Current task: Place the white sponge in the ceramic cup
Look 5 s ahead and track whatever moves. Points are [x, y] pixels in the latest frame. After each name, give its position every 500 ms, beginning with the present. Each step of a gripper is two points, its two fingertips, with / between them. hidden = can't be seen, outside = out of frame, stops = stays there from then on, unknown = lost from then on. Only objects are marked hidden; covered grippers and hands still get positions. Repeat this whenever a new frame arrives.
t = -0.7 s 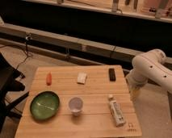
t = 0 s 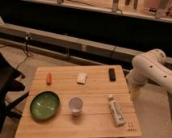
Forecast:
robot's right gripper: [133, 100]/[128, 80] [133, 100]/[128, 80] [133, 100]/[128, 80] [131, 98]/[127, 79] [131, 98]/[126, 79] [129, 97]/[124, 78] [127, 96]/[122, 77] [126, 95]/[121, 77] [123, 94]/[118, 76] [121, 93]/[115, 75] [118, 93]/[113, 75]

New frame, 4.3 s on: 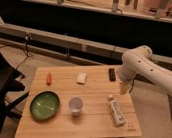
robot's right gripper: [122, 94]/[117, 76] [119, 93]/[113, 75] [116, 92]/[111, 74] [114, 91]/[108, 73] [110, 90]/[104, 72] [108, 89]/[101, 72] [105, 88]/[97, 71] [101, 86]/[92, 71] [97, 85]/[88, 70] [95, 85]/[86, 70] [94, 85]/[83, 71]

